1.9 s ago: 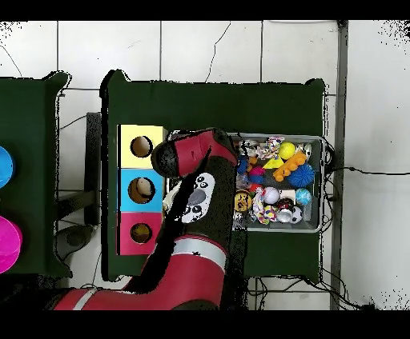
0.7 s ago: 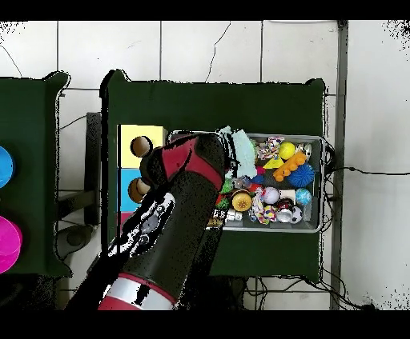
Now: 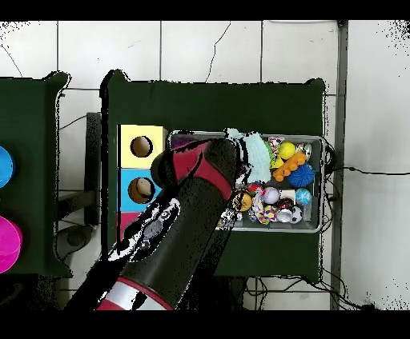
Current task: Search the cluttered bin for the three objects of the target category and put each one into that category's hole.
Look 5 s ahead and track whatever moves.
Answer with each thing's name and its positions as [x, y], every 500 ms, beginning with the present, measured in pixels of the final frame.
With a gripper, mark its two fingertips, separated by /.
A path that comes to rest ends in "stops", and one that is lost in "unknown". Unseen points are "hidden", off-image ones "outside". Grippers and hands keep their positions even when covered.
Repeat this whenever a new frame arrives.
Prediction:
light blue cloth: [250, 157] [252, 166] [254, 170] stops
robot gripper: [240, 155]/[240, 162] [251, 166]/[251, 173] [252, 167]/[252, 178] [249, 168]/[249, 182] [238, 165]/[238, 179] [229, 161]/[229, 175] [218, 161]/[218, 175] [210, 162]/[210, 177] [204, 163]/[204, 177] [201, 163]/[201, 177] [201, 163]/[201, 177]

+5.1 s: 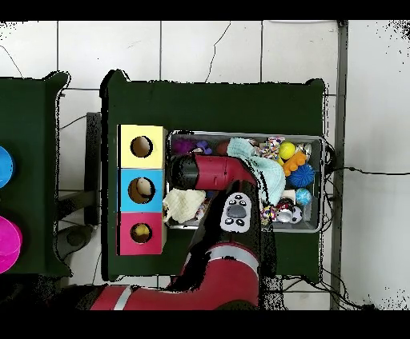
robot gripper: [201, 162]/[201, 177] [201, 164]/[201, 175] [204, 165]/[204, 174] [197, 164]/[197, 173] [198, 163]/[198, 172] [214, 162]/[214, 171] [215, 167]/[215, 176] [189, 180]/[189, 189] [160, 194]/[160, 203] [149, 206]/[149, 215] [147, 215]/[147, 224]

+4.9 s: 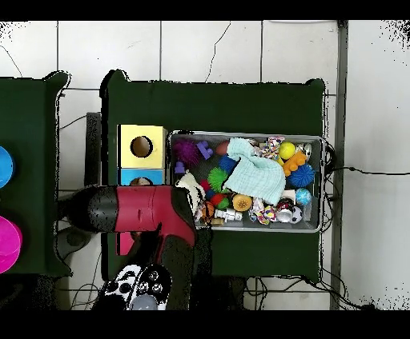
robot gripper: [147, 214]/[147, 223] [143, 222]/[143, 231] [142, 226]/[142, 235] [141, 227]/[141, 236] [141, 226]/[141, 235] [141, 226]/[141, 235] [144, 228]/[142, 237] [146, 227]/[144, 236] [147, 226]/[145, 235] [147, 225]/[145, 233] [147, 222]/[144, 231]

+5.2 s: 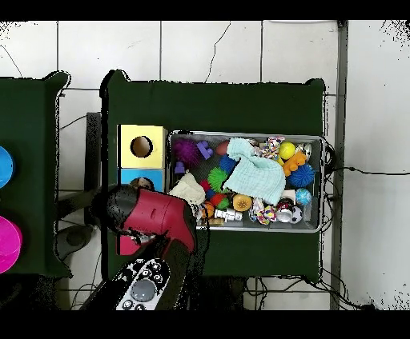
robot gripper: [147, 221]/[144, 230] [145, 216]/[143, 225] [145, 211]/[143, 220] [149, 203]/[147, 212] [156, 194]/[154, 203] [150, 189]/[148, 198] [142, 185]/[140, 194] [139, 185]/[137, 194] [138, 186]/[136, 195] stops

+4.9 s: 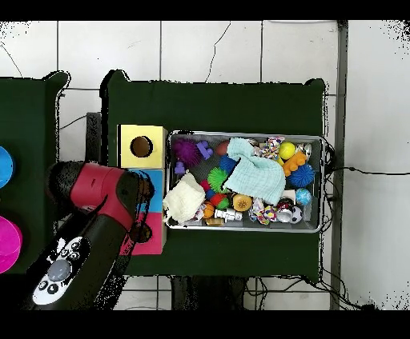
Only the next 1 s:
robot gripper: [138, 185]/[135, 198] [137, 185]/[134, 198] [146, 182]/[143, 195]

